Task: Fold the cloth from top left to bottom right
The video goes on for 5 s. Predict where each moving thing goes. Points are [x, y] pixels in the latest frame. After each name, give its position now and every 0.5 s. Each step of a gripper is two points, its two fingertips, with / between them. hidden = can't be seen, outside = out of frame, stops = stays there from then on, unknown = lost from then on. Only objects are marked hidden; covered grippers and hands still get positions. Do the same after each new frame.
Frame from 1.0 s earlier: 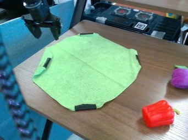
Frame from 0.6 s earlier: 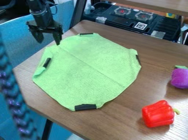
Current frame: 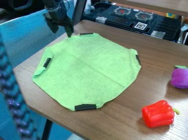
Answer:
black robot gripper: [55, 33]/[69, 37] [63, 29]/[75, 34] [66, 32]/[77, 37] [70, 30]/[80, 34] [75, 31]/[86, 35] [78, 33]/[89, 38] [81, 35]/[88, 38] [81, 38]/[84, 37] [79, 36]/[82, 37] [81, 45]/[84, 45] [84, 58]/[87, 59]

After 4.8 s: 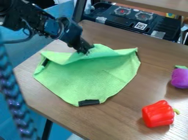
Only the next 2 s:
green cloth with black tape: [87, 73] [87, 75] [87, 77] [87, 79] [88, 80]
black robot gripper: [84, 53]/[86, 54] [84, 65]/[87, 66] [86, 76]/[89, 76] [88, 87]/[92, 87] [90, 94]/[93, 94]

